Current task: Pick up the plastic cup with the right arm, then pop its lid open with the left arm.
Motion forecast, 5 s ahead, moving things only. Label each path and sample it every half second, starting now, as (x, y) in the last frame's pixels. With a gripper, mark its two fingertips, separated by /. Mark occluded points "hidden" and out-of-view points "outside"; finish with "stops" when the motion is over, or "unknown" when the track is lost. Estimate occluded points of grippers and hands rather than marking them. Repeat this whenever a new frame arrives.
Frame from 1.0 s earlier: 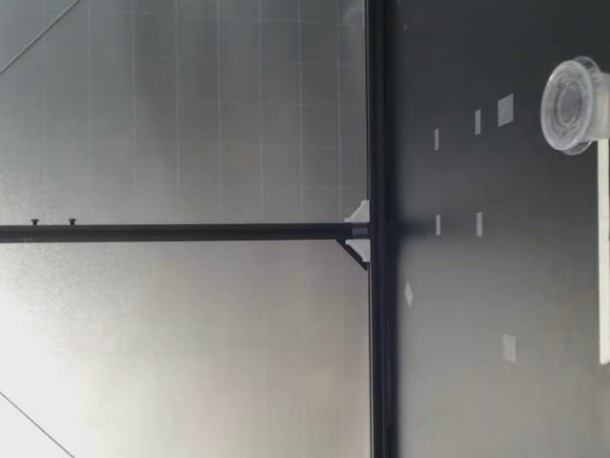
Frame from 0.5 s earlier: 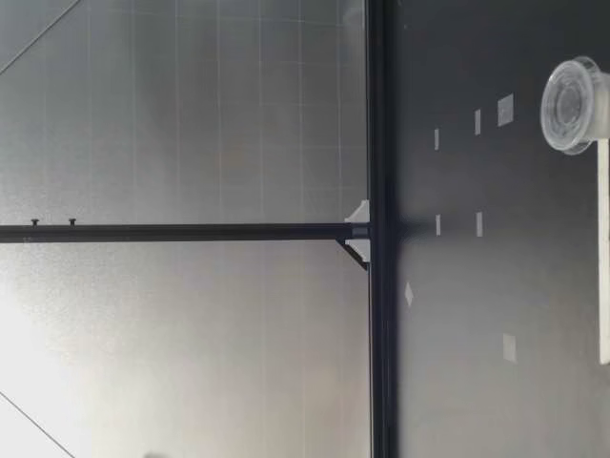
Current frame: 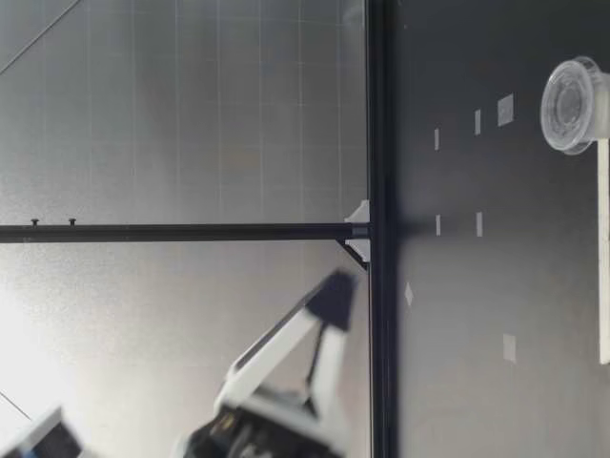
clear plastic cup with lid: (579, 106) (579, 106) (579, 106) (578, 107) (578, 111) (589, 115) (591, 117) (582, 108) (329, 95) (183, 69) (245, 74)
left gripper: (347, 274)/(341, 271) (440, 191)/(435, 188) (514, 160)/(508, 157) (544, 145)/(536, 143) (562, 136)/(553, 134) (575, 139)/(565, 137) (553, 144)/(543, 142) (428, 166)/(418, 165) (280, 256)/(292, 258) (151, 155)/(266, 143) (117, 140)/(237, 125)
right gripper: outside outside (607, 25)/(592, 41) (608, 54)/(600, 70) (608, 74)/(593, 87) (608, 91)/(598, 103) (608, 105)/(605, 113) (608, 95)/(596, 103) (360, 73)/(349, 82) (219, 61)/(215, 88) (286, 79)/(276, 103)

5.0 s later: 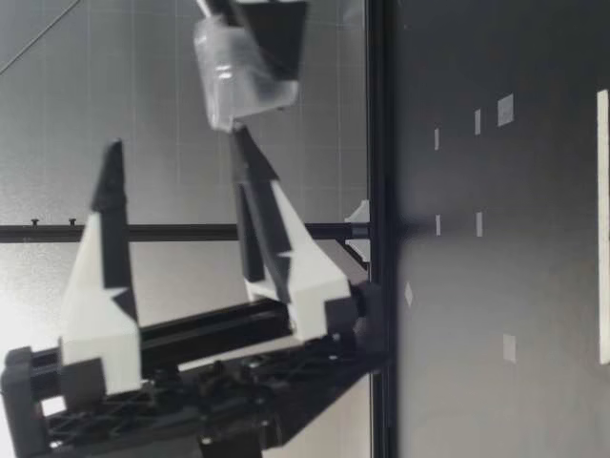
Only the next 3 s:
clear plastic cup with lid: (245, 74) (220, 49) (196, 23) (192, 8) (201, 9) stops
left gripper: (117, 140)/(237, 125) (172, 174)/(253, 162) (227, 208)/(268, 198) (260, 228)/(277, 220) stops
right gripper: (286, 79)/(276, 103) (268, 50)/(261, 73) (251, 21)/(246, 44) (253, 4)/(249, 28) (262, 4)/(258, 31) stops

